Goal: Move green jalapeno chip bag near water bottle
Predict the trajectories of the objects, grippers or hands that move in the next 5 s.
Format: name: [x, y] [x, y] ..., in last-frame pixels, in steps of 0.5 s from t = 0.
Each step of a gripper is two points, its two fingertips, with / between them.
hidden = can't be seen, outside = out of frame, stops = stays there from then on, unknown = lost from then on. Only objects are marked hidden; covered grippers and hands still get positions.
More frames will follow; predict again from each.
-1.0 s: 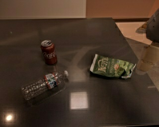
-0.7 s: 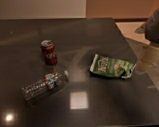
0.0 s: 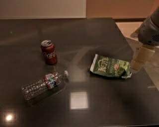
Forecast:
green jalapeno chip bag: [112, 67] [112, 67] [112, 67] [112, 67] [112, 67] [112, 65] [114, 63] [108, 64] [99, 68] [93, 74] [88, 77]
robot gripper: [133, 72]/[131, 36] [130, 75]/[128, 41] [126, 78]/[125, 46] [124, 81]/[123, 50] [121, 78]/[120, 56] [121, 71]/[121, 61] [120, 66]/[120, 61] [113, 64]/[113, 59] [105, 67]/[105, 62] [99, 73]/[99, 68] [96, 77]/[95, 72]

